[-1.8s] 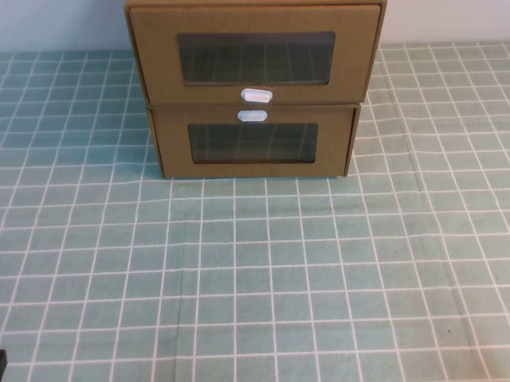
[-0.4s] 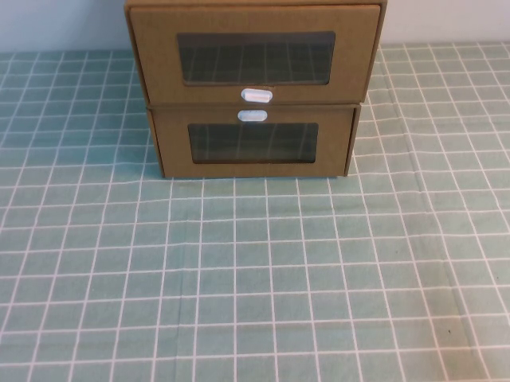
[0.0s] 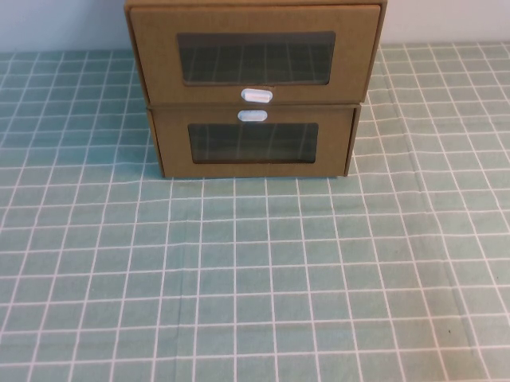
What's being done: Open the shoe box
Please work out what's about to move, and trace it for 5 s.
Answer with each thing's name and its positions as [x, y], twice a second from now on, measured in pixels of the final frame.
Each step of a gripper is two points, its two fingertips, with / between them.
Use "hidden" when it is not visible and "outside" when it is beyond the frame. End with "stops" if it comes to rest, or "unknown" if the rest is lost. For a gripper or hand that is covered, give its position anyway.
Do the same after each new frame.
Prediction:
brown cardboard shoe box drawer: [255, 55] [255, 55] [255, 55] [255, 55] [255, 55] [256, 57] [257, 58] [258, 62] [260, 67] stops
left gripper: outside outside outside outside outside outside [253, 2]/[253, 0] [261, 5]/[261, 0] [271, 9]/[271, 1] stops
right gripper: outside outside outside outside [351, 219]/[382, 127] [341, 231]/[356, 144] [306, 189]/[316, 116] [278, 142]/[290, 91] [265, 123]/[275, 94] [263, 115]/[271, 94] [262, 111]/[268, 98]

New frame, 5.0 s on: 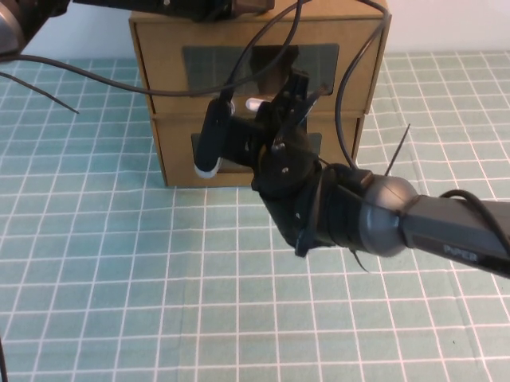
brown cardboard shoe box drawer: [259, 67] [260, 90] [261, 109] stops
left gripper: [273, 9]/[273, 1] [268, 5]/[268, 0] [264, 3]/[264, 0] [261, 3]/[261, 0] outside outside outside outside outside outside outside
right gripper: [262, 111]/[268, 98] [261, 168]/[266, 154] [256, 222]/[268, 198] [277, 248]/[304, 167] [421, 205]/[400, 73] outside outside outside outside outside outside

